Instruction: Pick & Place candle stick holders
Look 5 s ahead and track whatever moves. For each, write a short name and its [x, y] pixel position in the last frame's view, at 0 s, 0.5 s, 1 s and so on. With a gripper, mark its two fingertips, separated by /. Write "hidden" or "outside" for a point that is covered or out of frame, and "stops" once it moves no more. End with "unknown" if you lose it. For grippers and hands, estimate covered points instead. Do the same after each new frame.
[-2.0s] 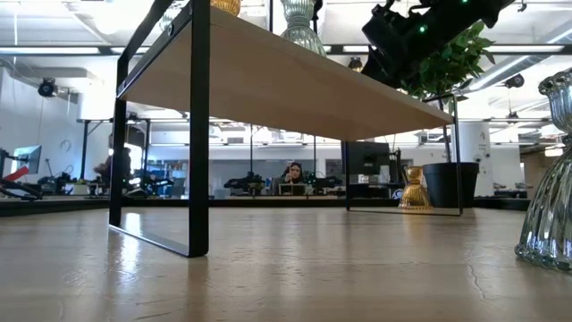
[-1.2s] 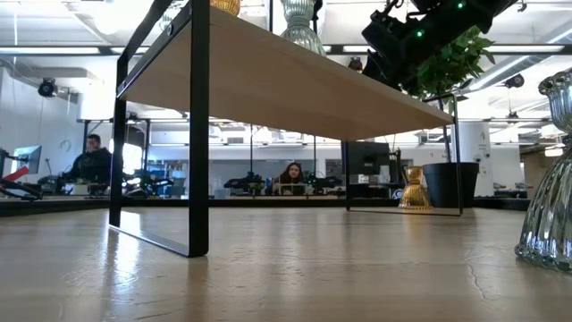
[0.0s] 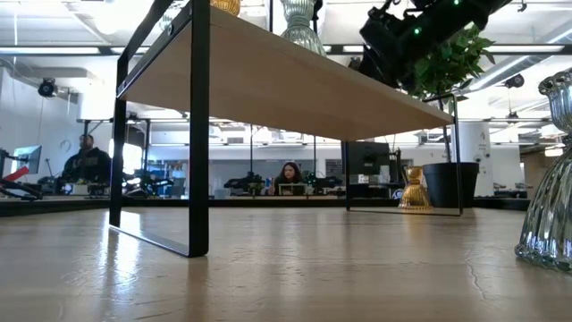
clear ribbed glass candlestick holder: [568, 174] [568, 174] [568, 174] [568, 174] [568, 174] [568, 174] [568, 174] [568, 174] [555, 152] [520, 97] [485, 42]
robot's left gripper: outside outside outside outside outside [108, 6]/outside [111, 40]/[103, 29] [119, 56]/[108, 47] [111, 60]/[98, 50] [112, 58]/[98, 48] [113, 55]/[99, 45]
robot's right gripper: [345, 91]/[354, 96] [351, 53]/[359, 61] outside outside outside outside outside outside outside [534, 149]/[529, 156] [497, 42]/[499, 51]

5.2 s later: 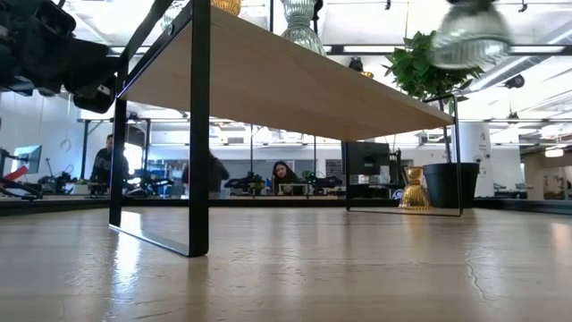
clear ribbed glass candlestick holder: [471, 20] [430, 30] [399, 54] [391, 75] [388, 86] stops
robot's right gripper: [453, 3]/[457, 15] [410, 1]/[415, 10] [388, 42]/[393, 49] [377, 71]/[381, 75] [371, 79]/[376, 84] [370, 83]/[376, 87] [367, 78]/[377, 85] [356, 43]/[368, 55] [439, 36]/[448, 38] [464, 95]/[475, 95] [473, 120]/[480, 122]

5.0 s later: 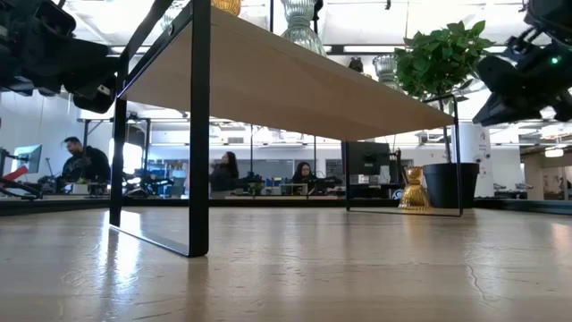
robot's right gripper: [473, 120]/[480, 122] [472, 105]/[474, 107] [453, 82]/[454, 84] [428, 96]/[428, 96] [433, 133]/[433, 133] [432, 157]/[432, 157] [421, 131]/[421, 131] [415, 119]/[415, 119] [433, 139]/[433, 139] [428, 152]/[428, 152] [417, 150]/[424, 156]

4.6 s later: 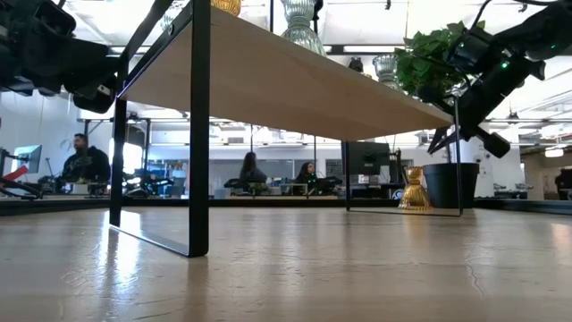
amber ribbed glass candlestick holder: [415, 189] [415, 189] [415, 189] [415, 189] [415, 189] [416, 189] [417, 189] [421, 189] [427, 189] [430, 188] [430, 182]
robot's right gripper: [427, 152]/[427, 152] [414, 152]/[423, 160] [412, 162]/[426, 174] [407, 167]/[419, 177] [412, 163]/[421, 172] [417, 170]/[428, 178] [419, 171]/[433, 181] [420, 172]/[433, 179] [427, 173]/[433, 176] [435, 178]/[441, 181] [441, 175]/[443, 175]

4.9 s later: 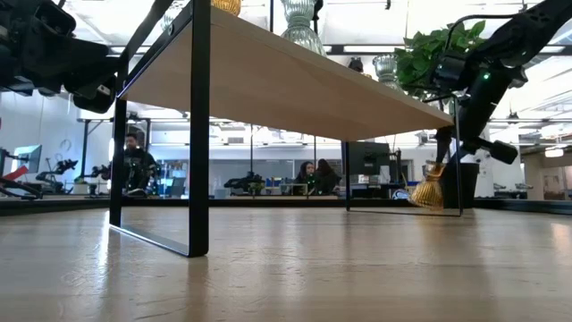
amber ribbed glass candlestick holder: [430, 186] [432, 164] [430, 127] hidden hidden hidden [563, 32] [557, 94] [560, 146] [563, 166] [566, 176]
robot's right gripper: [438, 176]/[440, 177] [442, 156]/[444, 157] [437, 121]/[438, 122] [430, 70]/[431, 71] outside outside outside [565, 75]/[564, 76] [556, 116]/[556, 118] [554, 140]/[554, 141] outside

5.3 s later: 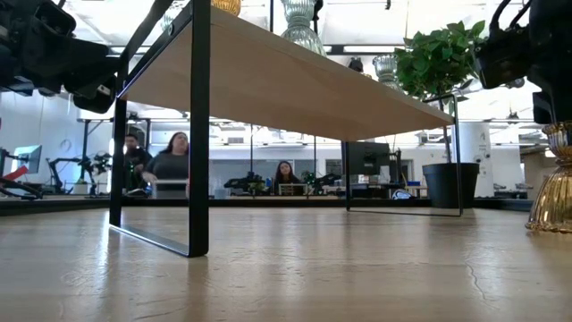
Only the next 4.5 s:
amber ribbed glass candlestick holder: [568, 179] [568, 181] [568, 181] [568, 181] [568, 181] [568, 181] [567, 181] [567, 181] [566, 181] [552, 180]
robot's right gripper: [570, 154]/[570, 155] [570, 153]/outside [566, 124]/[569, 144] [518, 35]/[514, 50] outside outside outside outside outside/[554, 165] [552, 172]/[531, 175]

